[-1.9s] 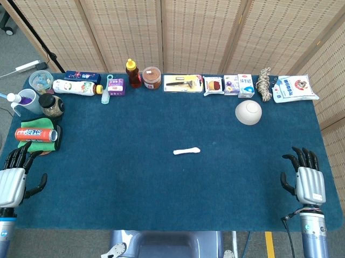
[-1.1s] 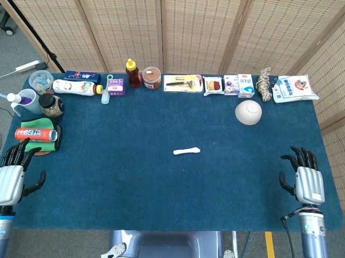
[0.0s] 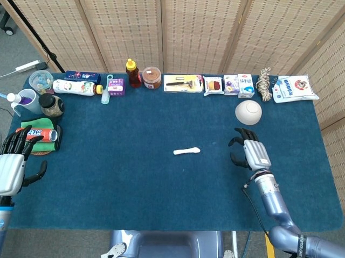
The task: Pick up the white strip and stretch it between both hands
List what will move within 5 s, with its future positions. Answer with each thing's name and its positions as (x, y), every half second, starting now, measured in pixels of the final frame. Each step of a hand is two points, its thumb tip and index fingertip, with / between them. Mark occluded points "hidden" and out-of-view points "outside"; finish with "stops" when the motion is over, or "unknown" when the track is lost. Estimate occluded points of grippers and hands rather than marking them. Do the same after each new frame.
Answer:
white putty strip: (187, 151) (187, 151) (187, 151) (187, 151) (187, 151) (186, 151) (187, 152) (192, 153) (198, 153) stops
left robot hand: (45, 161)/(43, 137) (43, 161)/(40, 138) (39, 162)/(37, 139) (38, 163)/(36, 140) (36, 163)/(34, 139) (35, 163)/(32, 140) (37, 163)/(35, 140) (55, 161)/(56, 138) (85, 161)/(86, 137) (131, 168)/(130, 138) (152, 172)/(156, 145)
right robot hand: (232, 154)/(229, 145) (214, 150)/(212, 142) (204, 152)/(202, 143) (197, 154)/(196, 145) (195, 154)/(194, 147) (195, 154)/(194, 147) (195, 154)/(195, 148) (201, 152)/(200, 147) (206, 151)/(205, 146) stops

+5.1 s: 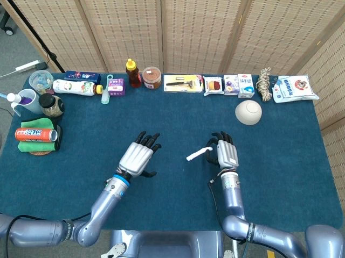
white putty strip: (199, 153) (195, 155) (191, 155) (188, 155) (186, 156) (185, 156) (186, 156) (187, 156) (185, 153) (183, 147) (149, 138)
left robot hand: (156, 173)/(161, 146) (167, 168)/(173, 150) (174, 167)/(180, 151) (177, 165)/(182, 150) (179, 165)/(183, 151) (179, 164)/(182, 151) (177, 163)/(181, 153) (176, 162)/(179, 153) (172, 158)/(174, 151) (160, 150)/(162, 144) (139, 138)/(141, 132)
right robot hand: (208, 152)/(206, 146) (204, 153)/(203, 147) (200, 153)/(199, 147) (197, 153)/(196, 148) (194, 154)/(193, 149) (194, 155)/(192, 149) (194, 154)/(193, 149) (195, 154)/(194, 149) (198, 153)/(197, 148) (206, 149)/(205, 144) (218, 143)/(217, 138)

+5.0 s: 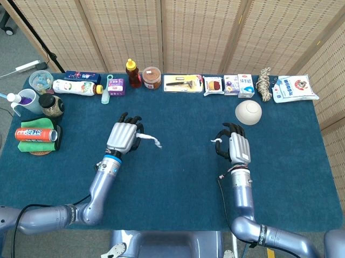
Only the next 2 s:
small white putty fragment: (217, 140) (219, 138) (221, 133) (231, 128) (240, 126)
left robot hand: (139, 138)/(141, 132) (135, 135)/(139, 126) (136, 140)/(141, 119) (126, 147)/(128, 115) (113, 148)/(113, 115)
right robot hand: (218, 143)/(217, 138) (220, 143)/(218, 136) (221, 150)/(220, 132) (228, 157)/(232, 127) (235, 155)/(240, 125)

